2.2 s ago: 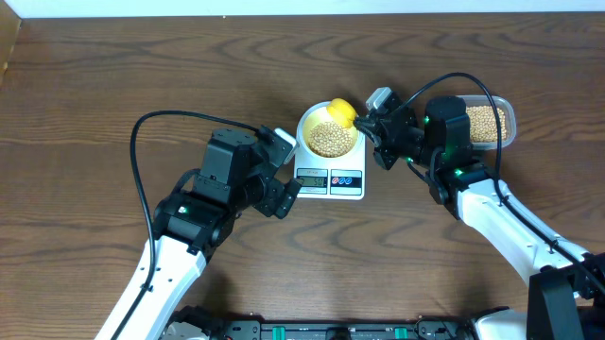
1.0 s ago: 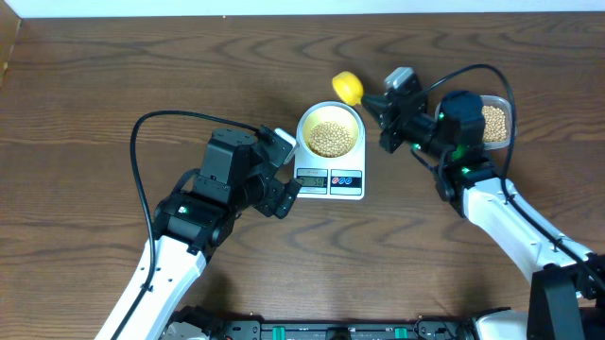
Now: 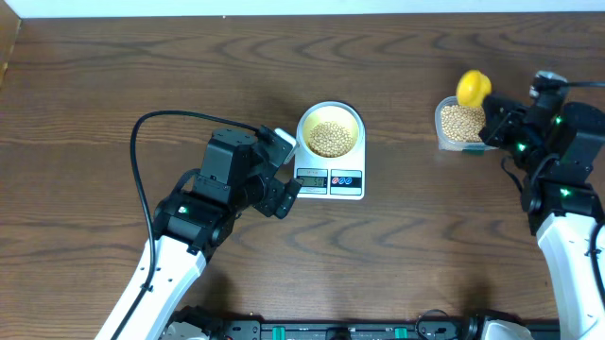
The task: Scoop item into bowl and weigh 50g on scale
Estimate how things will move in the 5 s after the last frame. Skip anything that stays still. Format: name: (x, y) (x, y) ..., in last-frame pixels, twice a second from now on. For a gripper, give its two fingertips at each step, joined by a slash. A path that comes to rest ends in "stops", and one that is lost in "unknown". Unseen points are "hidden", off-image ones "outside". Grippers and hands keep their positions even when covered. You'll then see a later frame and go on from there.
yellow measuring scoop: (480, 97) (499, 114) (496, 125) (488, 133) stops
robot's right gripper: (488, 99)/(488, 99) (509, 110)/(509, 110) (496, 125)/(496, 125) (484, 115)/(503, 135) (476, 112)/(507, 138) (475, 114)/(514, 133) (468, 135)/(515, 138) (475, 145)/(526, 140) (474, 152)/(524, 147) stops

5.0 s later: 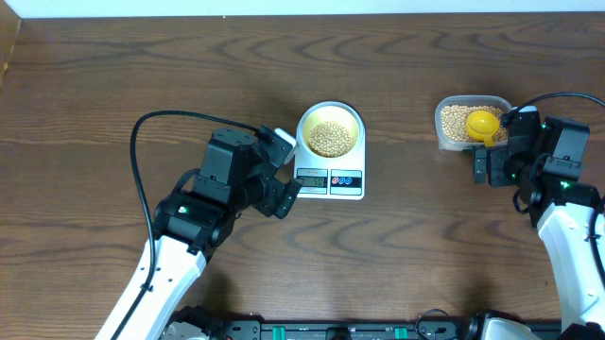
robot's left gripper: (267, 156)/(301, 182) (267, 156)/(301, 182) (267, 156)/(301, 182) (267, 156)/(301, 182) (265, 159)/(300, 184) (263, 167)/(298, 193) (251, 189)/(287, 211) (233, 202)/(272, 219) (222, 192)/(263, 206) (215, 190)/(257, 204) (211, 185)/(254, 199)

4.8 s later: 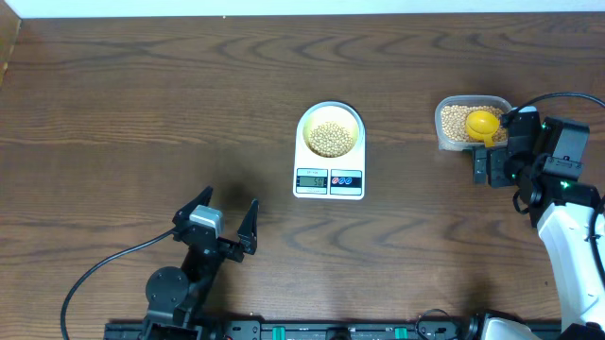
robot's left gripper: (213, 188)/(256, 202) (201, 178)/(247, 191) (192, 180)/(237, 186) (185, 192)/(227, 190) (182, 192)/(225, 190) stops
robot's right gripper: (474, 153)/(524, 147) (474, 153)/(524, 147) (474, 153)/(524, 147) (474, 153)/(524, 147) (474, 153)/(524, 147) (474, 153)/(524, 147) (474, 153)/(524, 147) (474, 153)/(524, 147) (474, 153)/(524, 147) (476, 159)/(528, 153) (460, 173)/(514, 166)

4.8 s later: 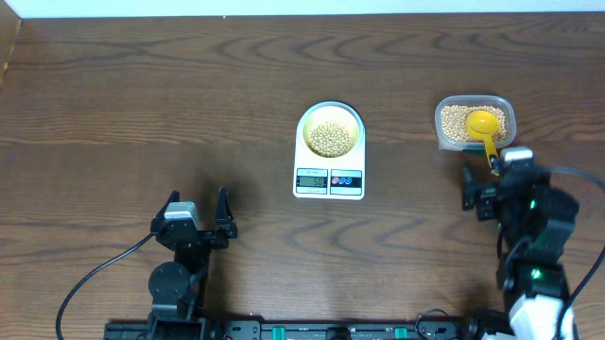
robot's right gripper: (465, 168)/(517, 160) (456, 186)/(509, 180) (459, 191)/(514, 186) (451, 192)/(506, 186) (455, 190)/(511, 187) (471, 186)/(526, 192) stops

